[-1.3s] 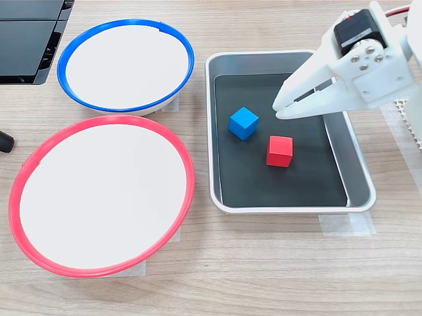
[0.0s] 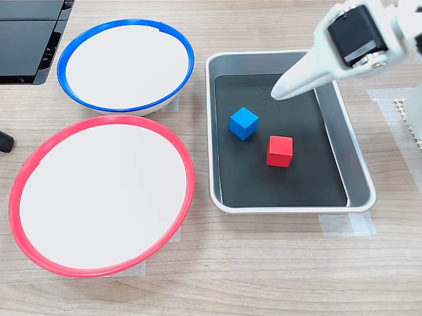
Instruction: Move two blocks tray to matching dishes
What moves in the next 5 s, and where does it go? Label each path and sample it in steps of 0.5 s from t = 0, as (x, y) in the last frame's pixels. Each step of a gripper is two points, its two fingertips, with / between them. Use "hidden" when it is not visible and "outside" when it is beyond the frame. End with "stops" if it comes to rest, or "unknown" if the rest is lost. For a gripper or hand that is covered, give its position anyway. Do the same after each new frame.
blue cube: (243, 124) (229, 106) (214, 88) (162, 80) (124, 81) (120, 82) stops
red cube: (280, 151) (280, 151) (280, 151) (280, 151) (280, 151) (280, 151) (267, 144) (219, 146) (146, 177) (88, 203) (88, 203)
gripper: (278, 91)/(278, 91) (256, 103)/(234, 116) (239, 114)/(233, 119) (144, 47)/(135, 49) (208, 54)/(206, 55) (301, 123)/(296, 150) (275, 146)/(273, 159) (174, 118)/(167, 125) (112, 168)/(78, 191) (171, 47)/(171, 46) (271, 103)/(271, 103)

